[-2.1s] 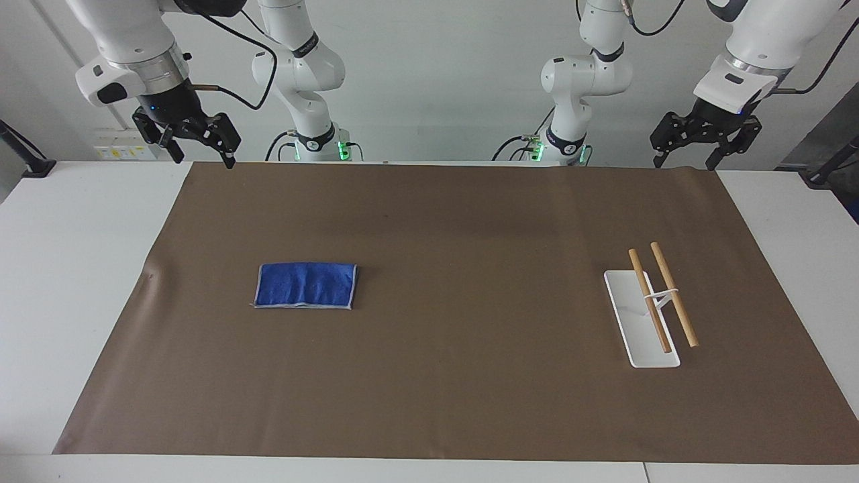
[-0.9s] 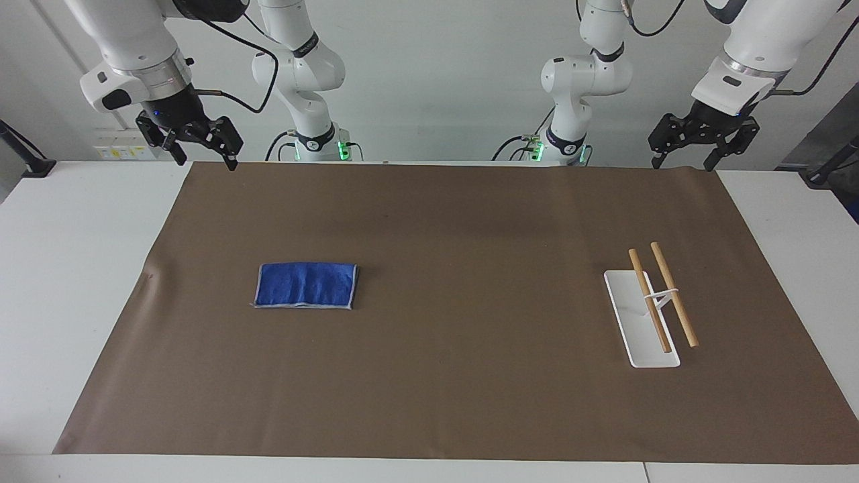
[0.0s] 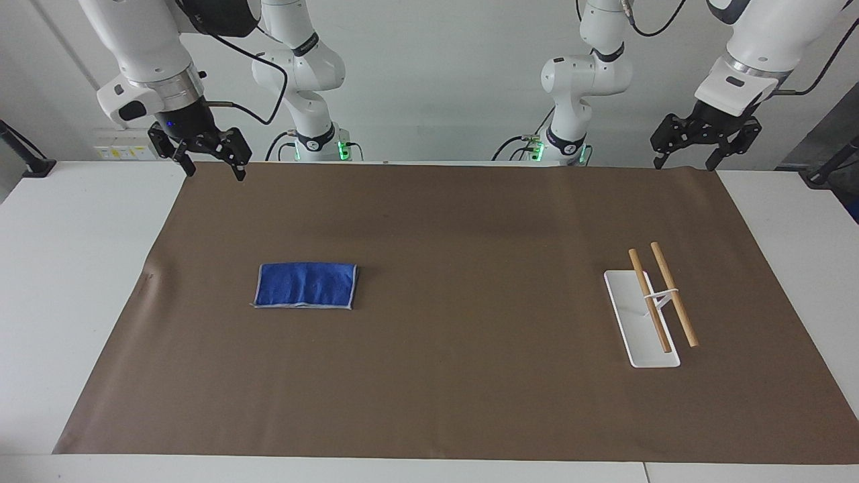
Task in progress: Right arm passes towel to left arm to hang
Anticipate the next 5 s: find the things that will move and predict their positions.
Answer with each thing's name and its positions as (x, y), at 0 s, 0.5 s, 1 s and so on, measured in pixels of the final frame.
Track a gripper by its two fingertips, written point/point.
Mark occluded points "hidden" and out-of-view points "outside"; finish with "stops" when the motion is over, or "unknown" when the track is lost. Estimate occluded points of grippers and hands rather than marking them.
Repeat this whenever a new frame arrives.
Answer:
blue towel: (306, 286) (306, 286) (306, 286) (306, 286) (306, 286) (307, 288) (314, 288) (342, 274) (403, 256) (460, 226) (496, 212)
robot's left gripper: (660, 166)/(709, 167) (660, 166)/(708, 167) (660, 166)/(708, 167) (662, 166)/(711, 167) (662, 166)/(711, 167) (662, 166)/(711, 167) (662, 166)/(711, 167) (662, 166)/(711, 167) (658, 164)/(706, 165) (635, 174)/(671, 168) (584, 193)/(596, 173)
robot's right gripper: (194, 174)/(240, 178) (229, 209)/(273, 210) (260, 252)/(299, 251) (280, 279)/(316, 277) (285, 279)/(316, 278) (299, 281)/(302, 281) (302, 277)/(305, 277) (337, 256)/(339, 256) (394, 238)/(396, 237) (450, 210)/(451, 209) (486, 195)/(487, 194)

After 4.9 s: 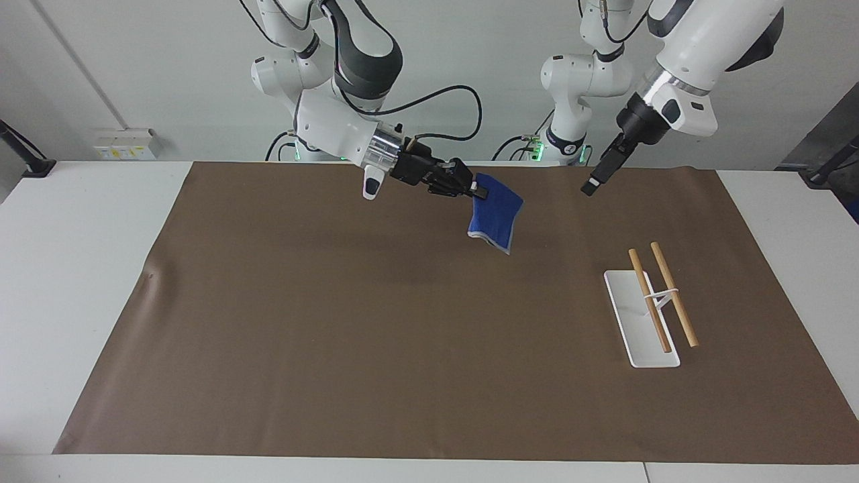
blue towel: (495, 212) (503, 211) (502, 212) (502, 212) (503, 214) (513, 220) (547, 241) (602, 269) (653, 290) (679, 297) (681, 303)
robot's left gripper: (589, 192)/(603, 173) (557, 197)/(553, 172) (542, 201)/(530, 177) (524, 208)/(513, 188) (520, 204)/(519, 203) (525, 206)/(525, 206) (561, 222)/(560, 221) (627, 252)/(626, 252) (694, 277)/(694, 277) (747, 282)/(746, 282) (744, 284)/(743, 284)
robot's right gripper: (484, 196)/(485, 195) (492, 195)/(493, 194) (492, 195)/(493, 194) (491, 196)/(493, 195) (491, 196)/(492, 195) (488, 198)/(492, 196) (446, 219)/(471, 203) (357, 249)/(396, 238) (297, 214)/(343, 209) (223, 177)/(271, 181) (173, 159)/(219, 165)

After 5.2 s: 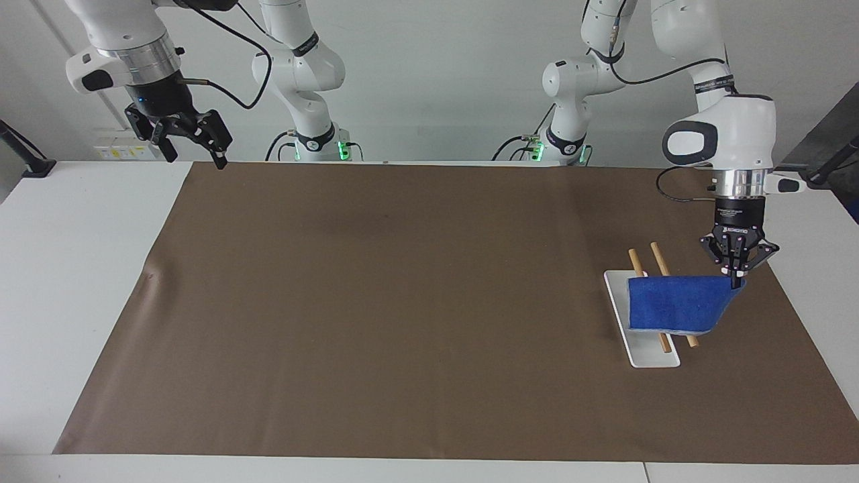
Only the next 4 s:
blue towel: (679, 305) (675, 307) (667, 311) (658, 315) stops
robot's left gripper: (738, 287)/(737, 287) (765, 291)/(728, 284) (785, 268)/(730, 257) (732, 260)/(700, 241) (657, 252)/(667, 235) (666, 228)/(711, 222) (652, 183)/(701, 182) (648, 177)/(697, 178) (646, 178)/(696, 179)
robot's right gripper: (175, 159)/(221, 165) (182, 155)/(228, 161) stops

